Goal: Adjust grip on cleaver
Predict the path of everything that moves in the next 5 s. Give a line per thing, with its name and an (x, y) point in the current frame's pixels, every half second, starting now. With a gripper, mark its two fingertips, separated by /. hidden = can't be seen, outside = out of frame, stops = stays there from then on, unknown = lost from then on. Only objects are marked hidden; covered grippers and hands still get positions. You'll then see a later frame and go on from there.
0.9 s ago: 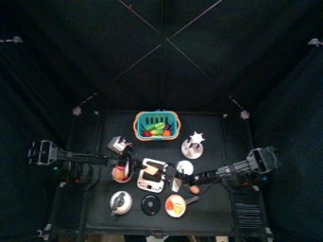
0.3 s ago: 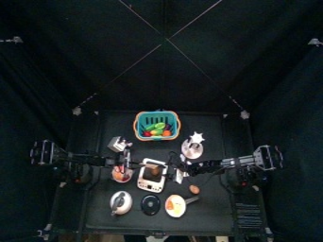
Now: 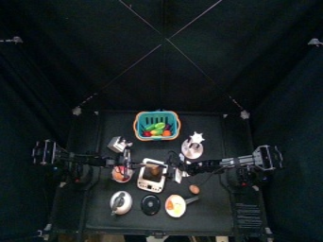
robot's left gripper: (144, 163)/(144, 168) (144, 166)/(143, 171) (145, 165)/(144, 170) (145, 166)/(144, 171) (146, 168)/(145, 172) (146, 169)/(145, 174) (146, 169)/(146, 174) (145, 171)/(144, 175) (145, 169)/(144, 174) (145, 167)/(145, 172) (146, 166)/(145, 171)
robot's right gripper: (163, 175)/(165, 164) (162, 173)/(164, 162) (162, 171)/(163, 165) (162, 169)/(163, 167) (164, 168)/(165, 165) (165, 166)/(165, 164) (165, 166)/(166, 162) (165, 166)/(167, 158) (165, 173)/(167, 163) stops

